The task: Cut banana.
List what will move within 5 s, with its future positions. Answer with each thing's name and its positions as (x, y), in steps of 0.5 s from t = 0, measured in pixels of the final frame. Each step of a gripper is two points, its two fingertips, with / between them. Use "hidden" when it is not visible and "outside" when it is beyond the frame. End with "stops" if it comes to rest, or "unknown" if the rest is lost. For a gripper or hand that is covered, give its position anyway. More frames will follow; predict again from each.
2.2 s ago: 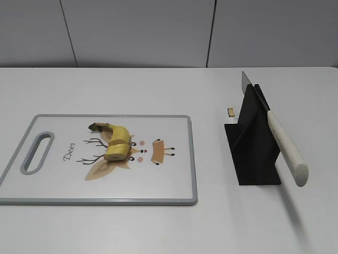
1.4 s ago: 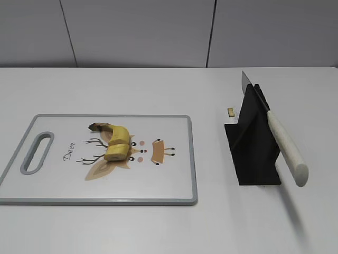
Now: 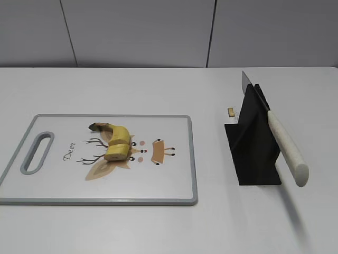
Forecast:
white-handled knife: (275, 128) (275, 128) (275, 128) (275, 128) (275, 128) (275, 128) (275, 128) (277, 129) (281, 117) (286, 76) (278, 48)
robot's right gripper: outside outside outside (303, 146)/(337, 142) (280, 159)/(311, 152) (271, 164)/(299, 158) (279, 169)/(292, 167) (282, 170)/(294, 169) (286, 151)/(298, 150) (291, 119)/(304, 118) (296, 81)/(308, 80)

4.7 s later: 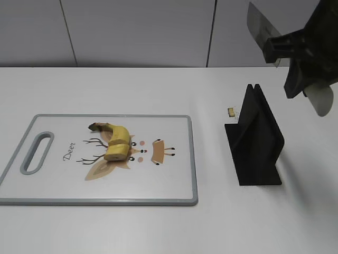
white-handled knife: (288, 58) (268, 41) (219, 39) (174, 50) (143, 72) (140, 75) (140, 87) (141, 102) (142, 114) (143, 119) (142, 121)
robot's left gripper: outside outside outside outside (47, 23)/(54, 60) (71, 64)/(70, 94) (72, 80)/(72, 82) (78, 100)/(78, 101) (86, 118)/(86, 119) (89, 124)/(89, 125) (90, 123)/(90, 123)
robot's right gripper: (291, 93)/(304, 93) (290, 82)/(300, 79) (269, 85)/(274, 77) (226, 74)/(227, 66) (202, 85)/(201, 78) (197, 91)/(196, 84) (196, 93)/(195, 86) (190, 115)/(190, 108) (189, 126)/(189, 120) (188, 132)/(188, 126) (187, 133)/(187, 127)

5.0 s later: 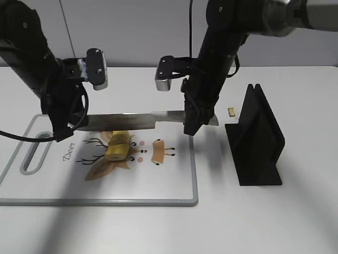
white-handled knife: (142, 121) (143, 126) (142, 134) (140, 136) (140, 130) (140, 111) (139, 92) (141, 84) (161, 59) (196, 23) (250, 23)
robot's left gripper: (90, 123)/(90, 123) (93, 130)/(93, 130) (95, 141)/(95, 142) (95, 138)/(95, 139) (91, 132)/(91, 133) (88, 120)/(88, 121) (73, 97)/(73, 97) (74, 82)/(73, 106) (29, 34)/(47, 67) outside outside
robot's right gripper: (187, 133)/(187, 127) (188, 139)/(188, 133) (188, 154)/(188, 148) (188, 154)/(188, 148) (186, 140)/(186, 133) (186, 128)/(187, 122) (190, 97)/(190, 90) (189, 91)/(188, 84) (205, 68)/(205, 62) (213, 39)/(221, 36) (251, 53)/(262, 53)

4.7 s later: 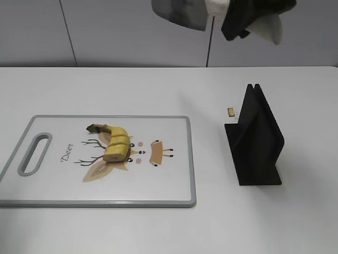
white-handled knife: (212, 13) (277, 32) (283, 57) (289, 83) (284, 102) (276, 111) (272, 117) stops
robot's right gripper: (225, 33)/(235, 32) (284, 54)/(297, 54) (311, 77)/(325, 77) (298, 104)/(311, 104) (288, 125)/(300, 125) (280, 136)/(291, 136) (273, 140)/(286, 141) (282, 120)/(324, 119) outside outside outside

